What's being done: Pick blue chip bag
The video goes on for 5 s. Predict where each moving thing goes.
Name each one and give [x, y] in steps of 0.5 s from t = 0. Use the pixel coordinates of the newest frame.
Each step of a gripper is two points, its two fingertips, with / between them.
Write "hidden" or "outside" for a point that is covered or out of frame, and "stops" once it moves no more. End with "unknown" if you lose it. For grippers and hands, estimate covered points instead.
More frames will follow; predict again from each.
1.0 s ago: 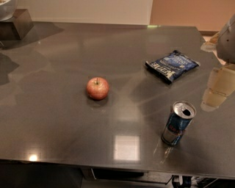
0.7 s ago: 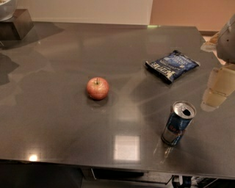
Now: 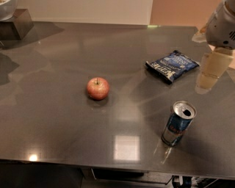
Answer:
blue chip bag: [173, 66] [173, 66] [173, 66] [173, 66] [173, 66] [173, 66] [173, 66] [173, 66] [175, 66] [176, 65] [173, 61]
robot gripper: [193, 39]/[200, 92] [186, 32]/[194, 78] [180, 30]/[191, 71] [177, 36]/[190, 72] [177, 42]/[191, 76] [173, 47]/[189, 78] [170, 52]/[187, 80] [171, 58]/[183, 78] [175, 65]/[181, 71] [178, 63]/[181, 68] [177, 57]/[180, 62]

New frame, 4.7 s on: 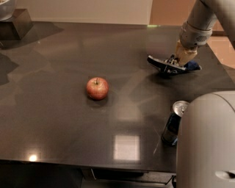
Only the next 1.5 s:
blue chip bag: [175, 65] [172, 60] [168, 52] [166, 47]
robot gripper: [178, 62]/[181, 66] [177, 55]/[180, 59] [175, 46]/[179, 51] [174, 40]/[178, 46]

